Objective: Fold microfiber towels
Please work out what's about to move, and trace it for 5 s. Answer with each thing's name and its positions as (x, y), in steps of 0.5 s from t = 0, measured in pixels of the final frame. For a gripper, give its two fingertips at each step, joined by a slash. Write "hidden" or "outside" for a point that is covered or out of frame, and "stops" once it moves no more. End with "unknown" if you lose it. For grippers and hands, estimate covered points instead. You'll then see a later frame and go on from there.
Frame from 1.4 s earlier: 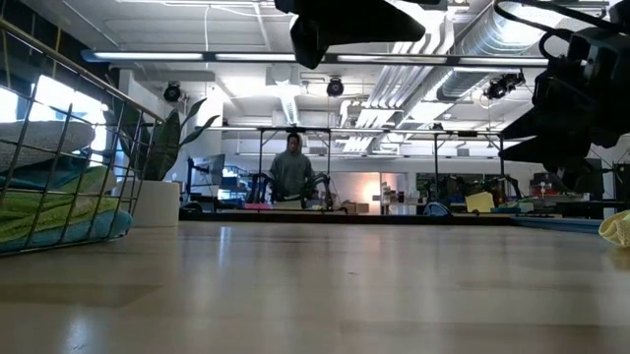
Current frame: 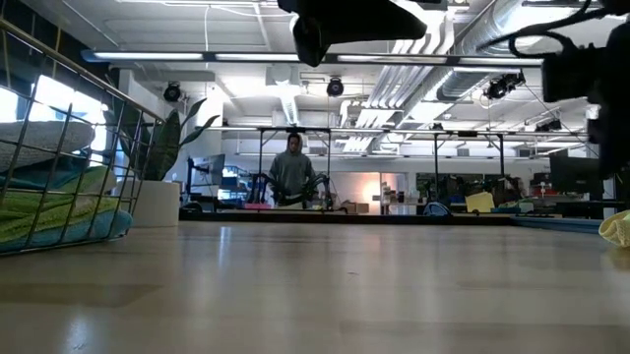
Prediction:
yellow microfiber towel: (620, 229) (620, 229) (619, 229) (619, 229) (619, 228) (615, 219) (596, 180) (577, 141) (557, 131) (550, 134) (547, 136)
robot's left gripper: (427, 31)/(442, 3) (425, 35)/(442, 7) (421, 44)/(436, 18) (416, 52)/(430, 29) (412, 58)/(425, 36) (408, 64)/(421, 44) (408, 64)/(421, 44) (406, 53)/(423, 44) (425, 50)/(440, 38) (429, 51)/(443, 38) (438, 26)/(451, 11)
robot's right gripper: (602, 166)/(599, 178) outside outside outside outside outside (544, 129)/(544, 129) (524, 17)/(524, 17) (504, 17)/(504, 17) (490, 16)/(490, 16) (492, 18)/(492, 18)

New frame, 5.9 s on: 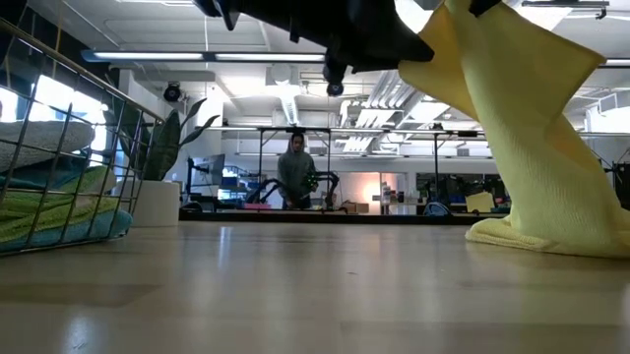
yellow microfiber towel: (530, 140) (516, 155) (506, 168) (505, 169) (505, 169) (496, 168) (475, 143) (402, 119) (357, 120) (350, 114) (361, 126)
robot's left gripper: (425, 61)/(432, 55) (434, 54)/(434, 54) (433, 57)/(433, 57) (432, 60)/(432, 60) (431, 60)/(431, 60) (419, 87)/(419, 87) (367, 65)/(367, 65) outside outside (305, 5)/(305, 5) (323, 38)/(323, 38)
robot's right gripper: (472, 15)/(472, 15) (488, 19)/(479, 24) (541, 122)/(529, 127) (540, 155)/(535, 156) (523, 184)/(522, 184) (542, 196)/(542, 196) (535, 91)/(535, 91) (487, 19)/(487, 19) (453, 47)/(453, 47) (421, 28)/(421, 28) (485, 90)/(485, 90)

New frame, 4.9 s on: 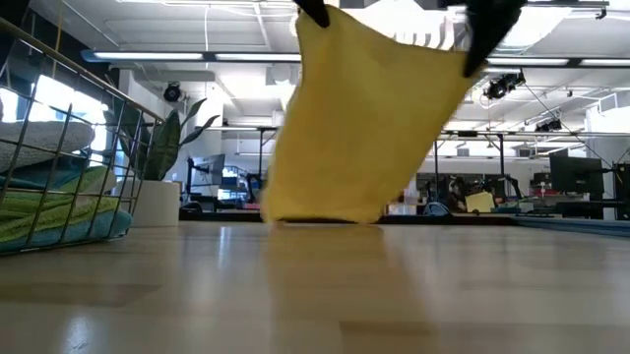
yellow microfiber towel: (352, 120) (396, 152) (405, 187) (392, 214) (383, 218) (373, 219) (362, 219) (365, 217) (361, 218) (358, 223) (358, 226)
robot's left gripper: (326, 22)/(326, 22) (311, 143)/(311, 143) (311, 156)/(311, 156) (303, 183)/(303, 183) (288, 202)/(288, 202) (287, 196)/(287, 196) (277, 198)/(277, 198) (287, 188)/(287, 188) (293, 184)/(293, 184) (289, 199)/(290, 202) (290, 200)/(292, 208)
robot's right gripper: (463, 76)/(463, 76) (581, 133)/(581, 133) (539, 141)/(539, 141) (469, 194)/(469, 194) (442, 201)/(442, 201) (426, 200)/(426, 200) (422, 206)/(421, 205) (429, 201)/(429, 200) (429, 201)/(429, 200) (432, 202)/(431, 196) (425, 210)/(424, 208)

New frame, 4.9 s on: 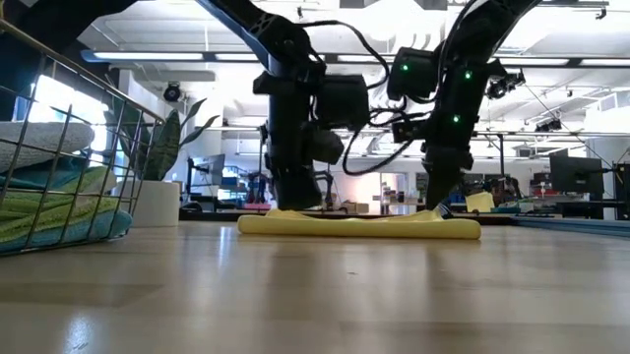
yellow microfiber towel: (358, 226) (368, 228) (392, 232) (402, 233) (406, 233) (409, 237) (413, 237) (426, 236) (467, 228) (480, 219) (461, 215)
robot's left gripper: (285, 187)/(288, 197) (292, 231)/(292, 235) (333, 240)/(339, 242) (301, 193)/(301, 201) (294, 235)/(294, 241) (290, 248)/(292, 254) (310, 244)/(315, 249) (310, 236)/(315, 240) (308, 179)/(311, 179) (279, 124)/(279, 122) (255, 107)/(252, 105)
robot's right gripper: (428, 209)/(428, 205) (447, 238)/(444, 237) (486, 212)/(482, 211) (495, 202)/(497, 206) (487, 229)/(497, 239) (481, 225)/(487, 234) (483, 233)/(489, 242) (490, 240)/(490, 241) (518, 207)/(518, 207) (492, 198)/(492, 198) (443, 196)/(443, 196)

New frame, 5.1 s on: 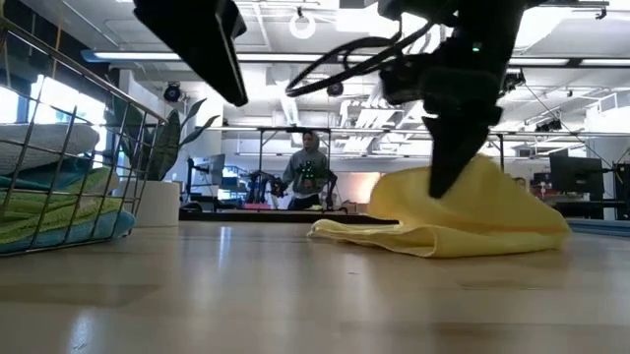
yellow microfiber towel: (457, 214) (433, 213) (400, 209) (360, 217) (323, 223) (305, 229) (292, 231) (290, 229) (300, 227) (362, 227) (423, 227)
robot's left gripper: (250, 106)/(246, 105) (228, 101)/(220, 100) (223, 97)/(214, 97) (220, 99)/(212, 101) (220, 99)/(212, 101) (219, 99)/(211, 101) (219, 100)/(210, 102) (219, 100)/(210, 101) (218, 100)/(210, 101) (220, 99)/(212, 101) (227, 98)/(222, 98)
robot's right gripper: (435, 198)/(435, 198) (395, 186)/(395, 186) (360, 168)/(360, 168) (314, 175)/(314, 175) (281, 178)/(291, 186) (270, 170)/(284, 179) (263, 165)/(276, 176) (337, 214)/(348, 211) (277, 156)/(286, 165) (346, 225)/(352, 221) (446, 230)/(442, 221)

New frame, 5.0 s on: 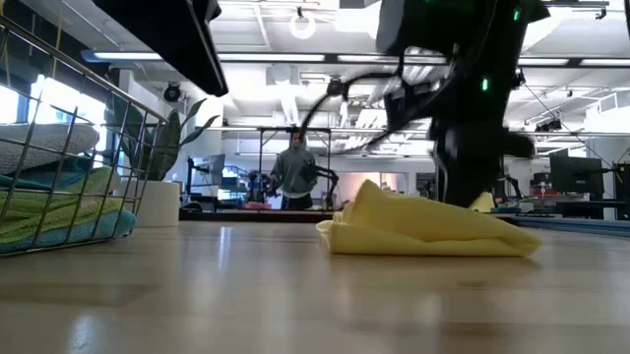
yellow microfiber towel: (423, 227) (423, 228) (423, 228) (423, 229) (422, 233) (411, 235) (411, 245) stops
robot's left gripper: (227, 98)/(222, 98) (346, 68)/(346, 67) (436, 139)/(446, 161) (447, 168)/(459, 195) (428, 213)/(433, 241) (393, 249)/(392, 274) (397, 258)/(390, 271) (415, 203)/(405, 211) (389, 206)/(382, 231) (386, 236)/(375, 279) (384, 230)/(379, 268)
robot's right gripper: (446, 230)/(442, 221) (486, 141)/(482, 141) (503, 152)/(493, 160) (511, 156)/(498, 162) (527, 175)/(514, 181) (567, 177)/(546, 190) (545, 191)/(530, 198) (546, 193)/(530, 199) stops

